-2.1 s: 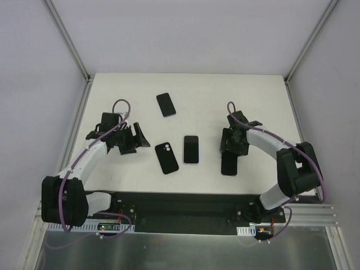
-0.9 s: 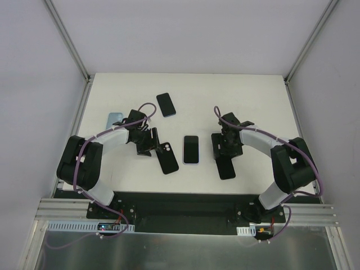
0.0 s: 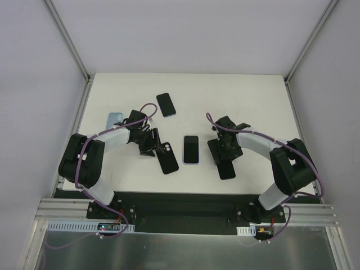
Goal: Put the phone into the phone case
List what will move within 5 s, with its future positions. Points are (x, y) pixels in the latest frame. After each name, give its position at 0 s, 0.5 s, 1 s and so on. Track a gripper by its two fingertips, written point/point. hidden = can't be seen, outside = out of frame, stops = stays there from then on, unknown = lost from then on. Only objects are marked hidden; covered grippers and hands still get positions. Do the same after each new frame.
black phone: (224, 165) (226, 165) (220, 166) (200, 163) (182, 162) (171, 162) (170, 163) (170, 164) (171, 165) stops
black phone case: (166, 158) (166, 158) (171, 162) (169, 165) (169, 166) (168, 166) (168, 166) (169, 166) stops
robot's left gripper: (156, 155)/(164, 152) (158, 155)/(164, 153) (162, 159)/(163, 158) (153, 157)/(165, 154) (132, 152)/(148, 144) (132, 158)/(148, 150) (132, 160)/(148, 152) (132, 160)/(147, 151) (132, 160)/(148, 152) (132, 160)/(148, 152) (140, 159)/(151, 153)
robot's right gripper: (216, 163)/(231, 159) (219, 164)/(232, 160) (213, 164)/(226, 161) (195, 160)/(208, 158) (166, 155)/(180, 155) (164, 158)/(178, 160) (162, 156)/(176, 158) (162, 158)/(176, 160) (166, 162)/(180, 163) (164, 162)/(181, 163) (169, 163)/(182, 161)

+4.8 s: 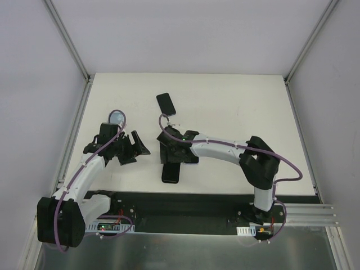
robot's left gripper: (137, 159)/(149, 152) (149, 164)/(154, 161) (157, 168)/(160, 167) (162, 174)/(163, 173) (160, 174)/(162, 172) (162, 167)/(164, 165) (165, 169)/(166, 169) (163, 170)/(166, 168) (158, 159)/(164, 156) (162, 160)/(166, 158) (164, 163)/(165, 162)
robot's right gripper: (165, 162)/(180, 160) (176, 172)/(185, 171) (177, 173)/(181, 172) (177, 174)/(180, 174) (178, 174)/(181, 174) (177, 174)/(181, 173) (177, 173)/(181, 173) (177, 170)/(183, 170) (177, 164)/(184, 164) (173, 160)/(181, 161) (169, 159)/(179, 161)

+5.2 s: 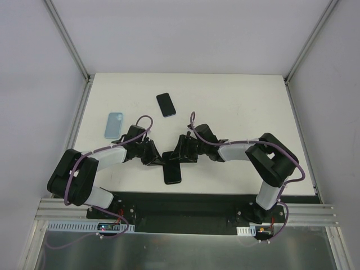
black phone: (172, 168) (171, 167) (171, 167) (172, 165) (175, 158) (176, 153) (177, 150) (177, 151) (177, 152) (178, 153) (181, 161)
black phone case: (172, 168) (171, 167) (171, 167) (172, 165) (175, 158) (176, 153) (177, 150) (177, 151) (177, 152) (178, 153) (181, 161)
robot's left gripper: (163, 163)/(165, 162) (163, 164)/(164, 163) (163, 164)/(164, 163) (161, 165)/(164, 162) (159, 149)/(167, 145) (166, 145)/(170, 144) (171, 146)/(171, 146) (171, 146)/(171, 146) (171, 148)/(171, 148) (171, 149)/(172, 148) (172, 146)/(172, 145)
robot's right gripper: (169, 158)/(178, 161) (168, 157)/(175, 160) (172, 161)/(175, 162) (175, 161)/(177, 161) (182, 150)/(183, 149) (179, 146)/(180, 146) (179, 144)/(180, 143) (177, 140)/(179, 140) (176, 136)/(177, 136) (177, 137)/(177, 137) (179, 144)/(179, 144)

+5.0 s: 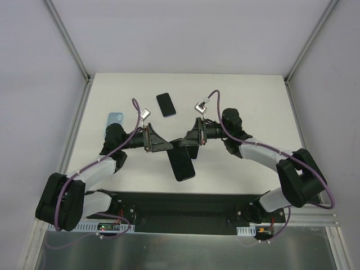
robot's right gripper: (178, 143)/(179, 144) (179, 146)/(180, 147) (179, 147)/(179, 147) (180, 148)/(180, 148) (179, 145)/(179, 146) (179, 145)/(179, 146) (180, 143)/(180, 144) (179, 140)/(179, 141) (178, 142)/(178, 142) (176, 135)/(175, 136) (176, 133)/(176, 135)

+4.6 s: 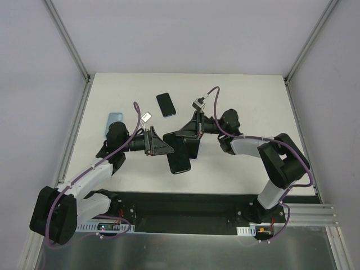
black phone: (177, 153) (178, 154) (178, 152) (177, 150) (176, 151) (175, 154) (175, 157) (175, 157) (175, 154) (174, 142) (172, 146)
black phone case: (177, 153) (178, 154) (178, 152) (177, 150) (176, 151) (175, 154) (175, 157) (175, 157) (175, 154) (174, 142) (172, 146)
robot's left gripper: (171, 151)/(173, 149) (175, 150)/(175, 150) (175, 150)/(175, 150) (174, 147)/(175, 146) (173, 147)/(174, 147) (173, 152)/(173, 152) (173, 154)/(173, 153) (173, 155)/(173, 155) (173, 151)/(174, 151) (172, 138)/(173, 138) (170, 143)/(173, 142)
robot's right gripper: (175, 134)/(175, 134) (178, 135)/(177, 136) (183, 148)/(182, 150) (184, 153)/(184, 153) (183, 151)/(184, 152) (184, 146)/(186, 145) (181, 142)/(183, 141) (180, 142)/(180, 142) (184, 142)/(196, 141) (199, 143)/(215, 143) (201, 146)/(217, 145)

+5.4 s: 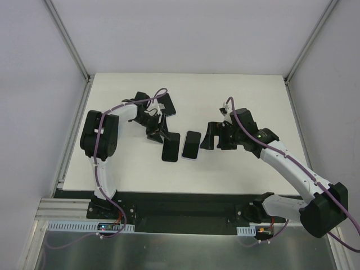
light blue phone case: (114, 125) (114, 125) (114, 125) (114, 126) (128, 139) (139, 151) stops
blue-edged phone: (166, 105) (166, 105) (166, 105) (166, 105) (166, 105) (166, 105) (166, 105) (166, 105) (166, 105) (166, 105) (159, 113)
robot's left gripper: (164, 141)/(171, 138) (125, 125)/(139, 123) (114, 131)/(127, 129) (119, 133)/(122, 132) (132, 142)/(132, 142) (146, 159)/(148, 159) (140, 134)/(160, 130) (152, 107)/(169, 103) (157, 110)/(174, 108) (160, 113)/(175, 110) (155, 118)/(167, 118)
robot's right gripper: (201, 146)/(217, 146) (202, 147)/(218, 147) (202, 147)/(219, 147) (203, 147)/(220, 146) (205, 148)/(221, 147) (205, 150)/(221, 149) (208, 149)/(224, 147) (210, 149)/(227, 148) (212, 151)/(229, 149) (214, 150)/(231, 147) (215, 150)/(233, 147)

